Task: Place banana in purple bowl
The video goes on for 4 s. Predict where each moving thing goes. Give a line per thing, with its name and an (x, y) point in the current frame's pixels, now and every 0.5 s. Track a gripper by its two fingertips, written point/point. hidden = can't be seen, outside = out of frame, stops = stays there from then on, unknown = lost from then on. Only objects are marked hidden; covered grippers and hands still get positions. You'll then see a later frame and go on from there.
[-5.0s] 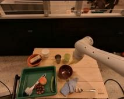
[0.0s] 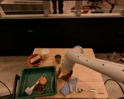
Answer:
yellow banana: (62, 74) (62, 74) (62, 73) (62, 73) (62, 73) (63, 73) (64, 72) (65, 73) (65, 73)
robot's right gripper: (63, 72)/(62, 71) (62, 72)/(62, 71) (62, 72)/(61, 71) (62, 72)/(62, 71) (63, 71)/(62, 71) (65, 73)/(62, 70) (68, 74)/(59, 66) (69, 73)/(59, 64) (71, 72)/(62, 62)

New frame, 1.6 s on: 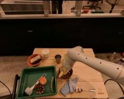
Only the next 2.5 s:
yellow banana: (62, 73) (62, 73) (63, 72) (64, 72) (65, 73) (65, 73)
robot's right gripper: (62, 71)/(61, 71) (63, 71)/(62, 71) (66, 73)/(61, 69) (69, 74)/(59, 65) (69, 73)/(60, 64) (71, 71)/(62, 62)

